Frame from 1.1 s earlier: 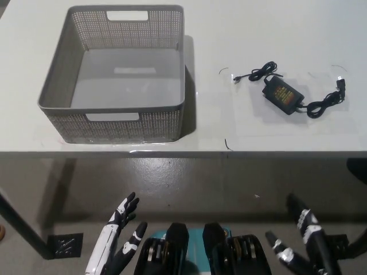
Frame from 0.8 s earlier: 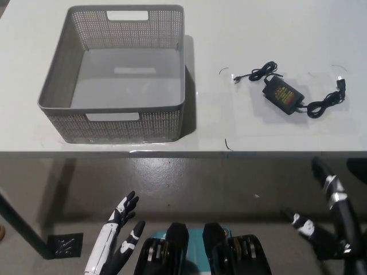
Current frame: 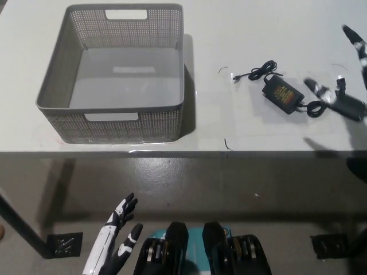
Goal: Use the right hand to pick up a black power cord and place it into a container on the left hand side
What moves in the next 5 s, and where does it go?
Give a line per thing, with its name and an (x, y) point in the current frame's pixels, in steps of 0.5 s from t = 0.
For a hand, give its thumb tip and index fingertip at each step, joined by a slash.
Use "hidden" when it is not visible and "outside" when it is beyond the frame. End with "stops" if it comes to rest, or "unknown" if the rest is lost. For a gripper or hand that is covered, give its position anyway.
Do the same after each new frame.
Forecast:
black power cord with adapter: (288, 92) (288, 92) (288, 92) (288, 92) (288, 92) (288, 92) (287, 92) (289, 88) (296, 77) (293, 30) hidden
left robot hand: (140, 225)/(132, 194) (130, 236)/(129, 205) (131, 237)/(128, 205) (130, 233)/(128, 202) (128, 229)/(128, 197) (127, 225)/(128, 192) (128, 220)/(129, 187) (130, 215)/(129, 181) (130, 210)/(129, 176) (125, 208)/(128, 175) (126, 210)/(127, 176)
right robot hand: (306, 81)/(344, 26) (275, 62)/(300, 15) (273, 72)/(292, 29) (281, 81)/(297, 46) (278, 90)/(291, 56) (277, 96)/(290, 68) (272, 105)/(287, 79) (276, 102)/(289, 74) (287, 93)/(296, 63) (278, 41)/(294, 5) outside

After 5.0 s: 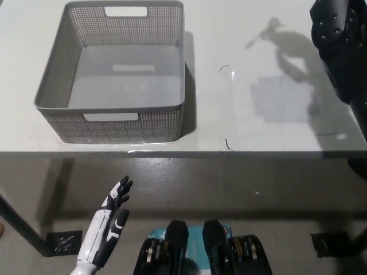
black power cord with adapter: hidden hidden (129, 3) (131, 25) (135, 63) (136, 88) (136, 93) stops
left robot hand: (126, 210)/(127, 176) (130, 216)/(129, 182) (133, 218)/(132, 185) (138, 214)/(134, 180) (143, 211)/(137, 176) (151, 208)/(142, 172) (154, 207)/(146, 170) (156, 208)/(148, 172) (156, 209)/(148, 173) (155, 208)/(144, 173) (144, 207)/(136, 174)
right robot hand: outside outside outside (127, 34)/(136, 6) (131, 66)/(139, 30) (133, 73)/(150, 29) (141, 63)/(163, 17) (150, 13)/(184, 3) (230, 25)/(264, 0) (297, 152)/(318, 109) (278, 231)/(287, 188)

